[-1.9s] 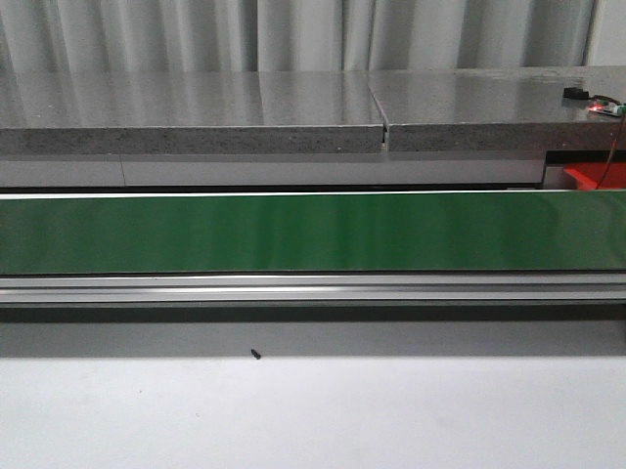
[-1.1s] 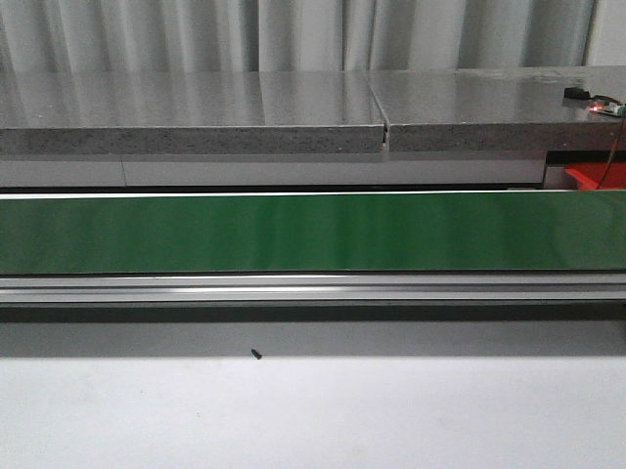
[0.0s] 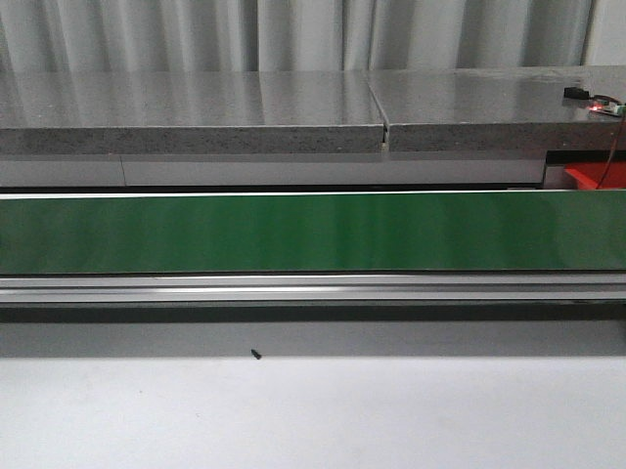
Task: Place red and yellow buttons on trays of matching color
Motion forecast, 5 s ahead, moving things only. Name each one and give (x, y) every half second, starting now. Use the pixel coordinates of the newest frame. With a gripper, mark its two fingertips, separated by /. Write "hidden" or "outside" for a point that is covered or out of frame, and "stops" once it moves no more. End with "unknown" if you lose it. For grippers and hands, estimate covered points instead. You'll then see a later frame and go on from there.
yellow push button: hidden hidden hidden hidden (2, 221) (11, 211) (28, 202) (57, 201) (86, 201) (119, 201) (151, 200)

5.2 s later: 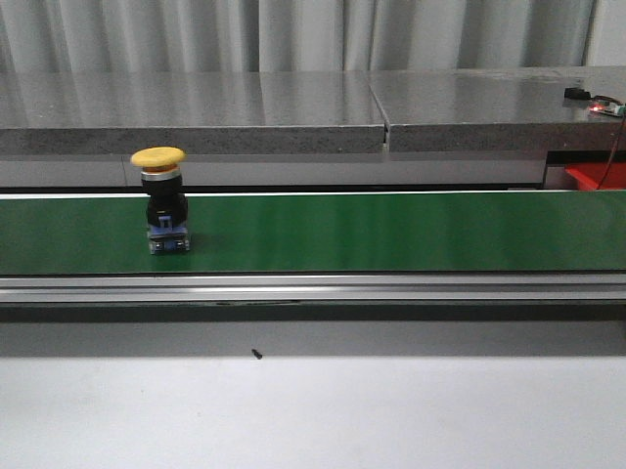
yellow push button: (163, 200) (196, 200) (229, 200) (261, 199) (292, 199) (323, 199) (354, 199) (385, 198) (417, 198) (446, 158) (593, 101)
red push button: hidden hidden hidden (1, 241) (8, 214) (25, 207) (52, 206) (83, 205) (114, 205) (146, 205) (179, 204)
robot's right gripper: outside outside outside outside outside outside outside (456, 71)/(519, 74) (404, 156)/(459, 155) (414, 136)/(449, 135) outside

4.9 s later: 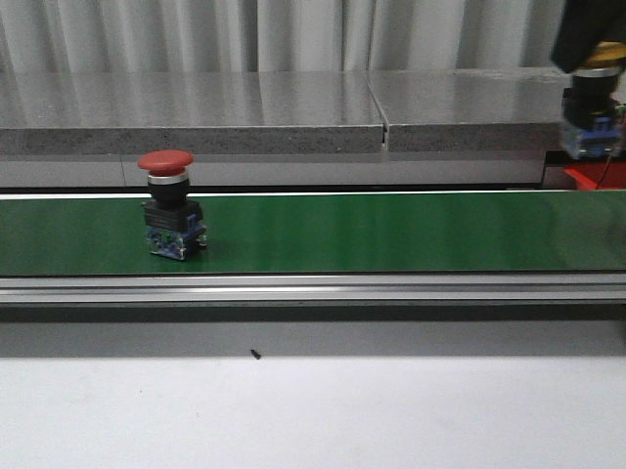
red push button: (172, 204) (205, 204) (240, 204) (274, 204) (307, 203) (335, 203) (368, 202) (401, 202) (434, 202) (478, 188) (573, 133)
robot's right gripper: (586, 59)/(624, 64) outside outside outside outside outside (557, 75)/(616, 75) (464, 144)/(524, 142) (423, 179)/(479, 175) (435, 184)/(469, 181) (604, 96)/outside

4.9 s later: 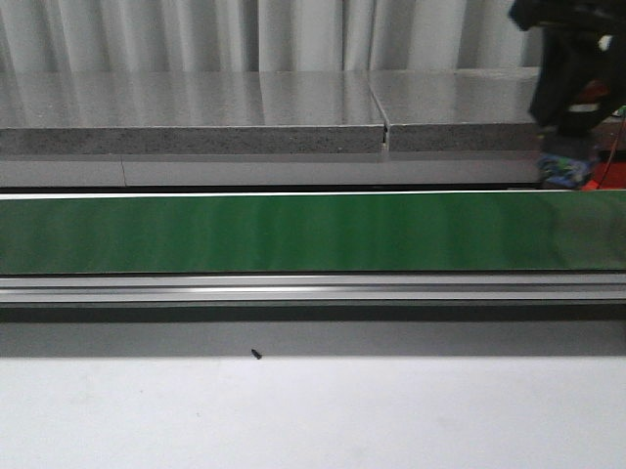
robot's right gripper: (553, 113)/(591, 116) outside outside outside outside outside outside outside outside stops

